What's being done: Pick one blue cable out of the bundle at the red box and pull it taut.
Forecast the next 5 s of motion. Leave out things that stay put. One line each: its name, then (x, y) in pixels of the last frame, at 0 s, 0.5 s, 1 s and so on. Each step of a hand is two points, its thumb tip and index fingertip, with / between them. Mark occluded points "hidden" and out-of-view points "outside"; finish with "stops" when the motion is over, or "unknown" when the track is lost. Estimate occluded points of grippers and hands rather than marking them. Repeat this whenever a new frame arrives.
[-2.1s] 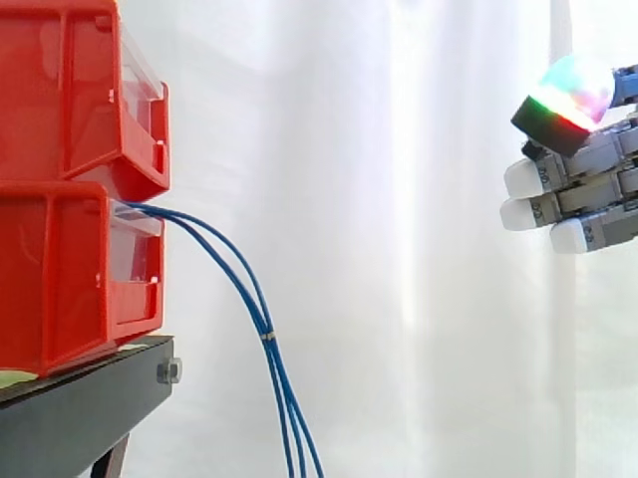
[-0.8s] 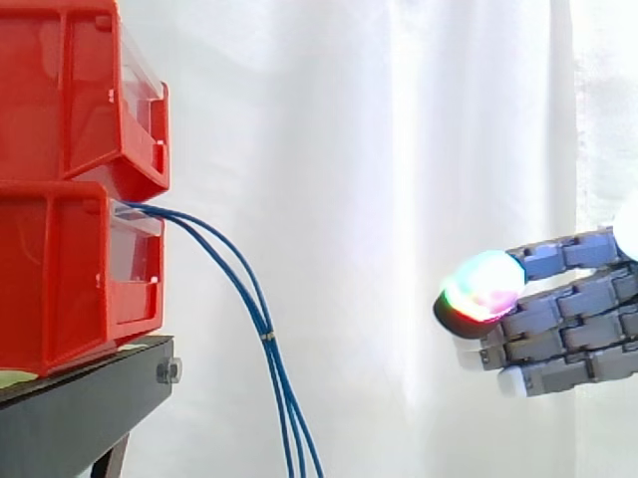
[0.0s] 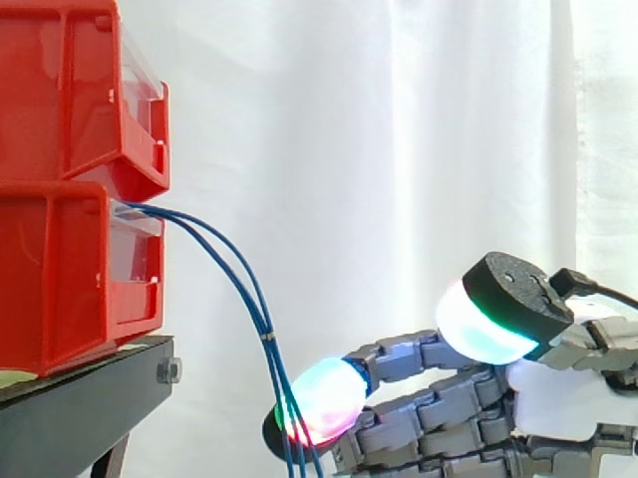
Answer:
blue cable with tape marker: (259, 315) (260, 314) (263, 312) (257, 316) (258, 315) (258, 315) (258, 315) (258, 315) (261, 314) (271, 310) (281, 305)
blue cable: (252, 315) (253, 314) (256, 313) (251, 316) (252, 315) (252, 315) (252, 315) (253, 315) (256, 314) (265, 310) (277, 306)
blue cable: (264, 307) (265, 307) (268, 306) (263, 308) (264, 307) (264, 307) (264, 307) (265, 307) (267, 306) (275, 304) (286, 301)
robot hand with glowing fingertips: (445, 311)/(289, 426) (386, 335)/(228, 464) (363, 321)/(221, 459) (308, 351)/(188, 469) (290, 325)/(198, 443) (287, 316)/(215, 426) (294, 319)/(236, 415) (288, 334)/(232, 432) (289, 313)/(231, 415) (290, 301)/(239, 394) (291, 294)/(249, 374)

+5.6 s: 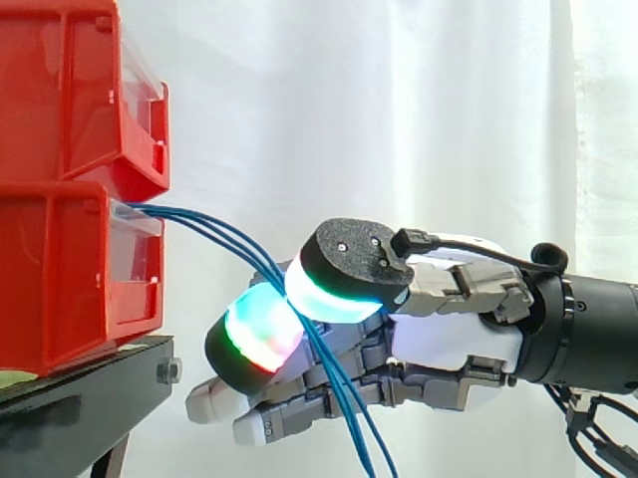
blue cable with tape marker: (294, 300) (298, 302) (333, 292) (359, 279) (366, 276) (370, 268) (373, 259) (373, 256) (378, 264) (384, 272) (379, 263)
blue cable: (290, 301) (293, 304) (327, 295) (352, 277) (359, 277) (363, 267) (366, 255) (367, 255) (369, 262) (372, 269) (369, 267)
blue cable: (298, 298) (301, 300) (337, 288) (359, 273) (367, 271) (369, 260) (369, 246) (368, 244) (371, 253) (374, 262) (369, 258)
robot hand with glowing fingertips: (293, 285)/(261, 351) (305, 303)/(276, 366) (353, 299)/(325, 368) (369, 267)/(344, 340) (383, 272)/(361, 344) (392, 272)/(362, 331) (401, 271)/(359, 315) (379, 237)/(359, 314) (395, 260)/(362, 319) (411, 283)/(366, 325) (382, 239)/(366, 324)

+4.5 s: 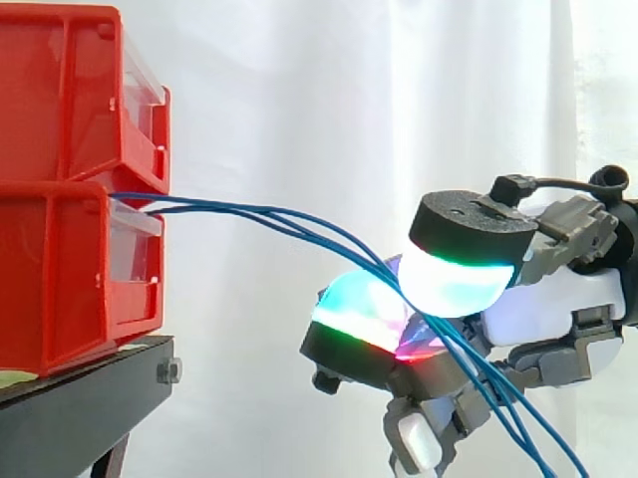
blue cable: (374, 262) (369, 258) (372, 260) (365, 254) (359, 253) (314, 277) (246, 309) (251, 307) stops
robot hand with glowing fingertips: (411, 283)/(366, 325) (382, 239)/(366, 324) (389, 257)/(368, 323) (398, 261)/(370, 319) (395, 261)/(368, 319) (379, 248)/(369, 318) (384, 252)/(369, 317) (389, 256)/(368, 317) (387, 255)/(366, 315) (382, 256)/(365, 316) (377, 257)/(363, 316)

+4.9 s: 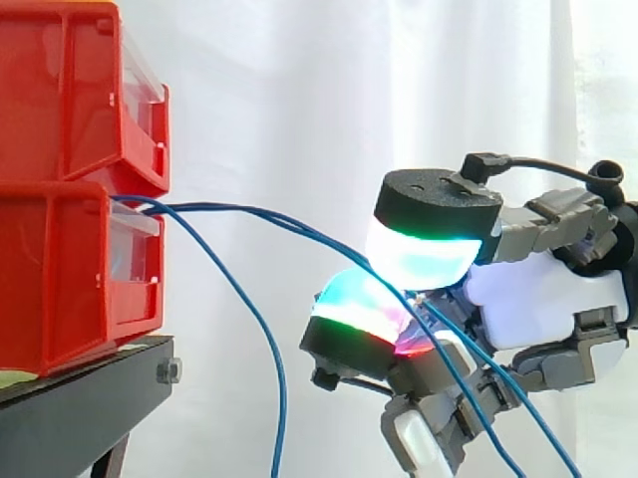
blue cable with tape marker: (385, 276) (379, 271) (374, 272) (367, 275) (360, 270) (360, 271) (361, 272) (365, 276) (367, 280) (359, 288) (351, 296)
blue cable: (371, 271) (363, 266) (355, 269) (343, 275) (342, 278) (343, 279) (346, 280) (353, 283) (356, 288) (340, 301) (324, 313)
robot hand with glowing fingertips: (378, 257)/(364, 317) (372, 255)/(359, 314) (364, 256)/(351, 317) (355, 259)/(341, 323) (345, 215)/(342, 323) (341, 233)/(342, 323) (347, 243)/(343, 323) (350, 250)/(345, 321) (352, 258)/(348, 322) (352, 272)/(346, 334) (353, 287)/(344, 347)

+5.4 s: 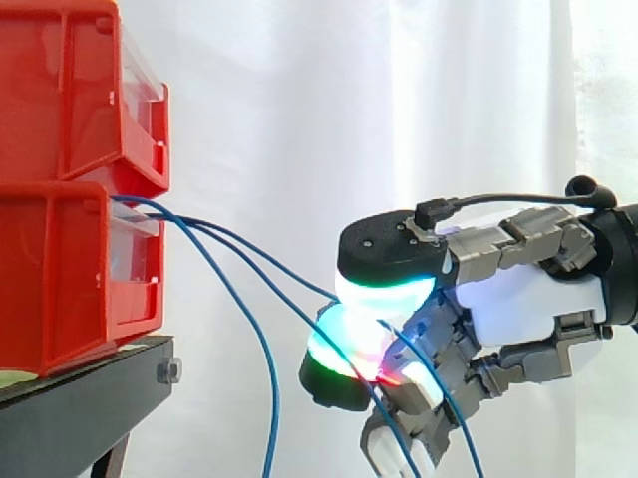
blue cable with tape marker: (345, 303) (341, 310) (342, 319) (364, 297) (378, 273) (376, 257) (373, 238) stops
blue cable: (311, 323) (306, 327) (303, 330) (294, 322) (234, 310) (232, 309) (223, 314) stops
robot hand with glowing fingertips: (353, 299)/(343, 356) (362, 315)/(349, 370) (380, 333)/(369, 387) (388, 298)/(378, 351) (390, 268)/(379, 328) (376, 244)/(363, 307) (365, 219)/(350, 282) (364, 218)/(350, 281) (364, 221)/(350, 283) stops

